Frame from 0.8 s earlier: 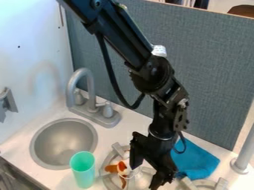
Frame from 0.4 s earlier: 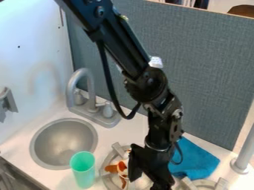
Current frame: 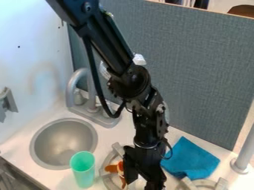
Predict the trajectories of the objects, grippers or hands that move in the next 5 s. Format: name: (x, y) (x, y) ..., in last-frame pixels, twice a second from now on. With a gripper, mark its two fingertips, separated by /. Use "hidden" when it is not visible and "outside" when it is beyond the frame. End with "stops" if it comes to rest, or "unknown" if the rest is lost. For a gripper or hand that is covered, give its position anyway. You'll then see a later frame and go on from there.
black robot gripper: (129, 184)/(148, 189) outside outside outside outside outside outside outside outside outside (157, 171)/(178, 189)

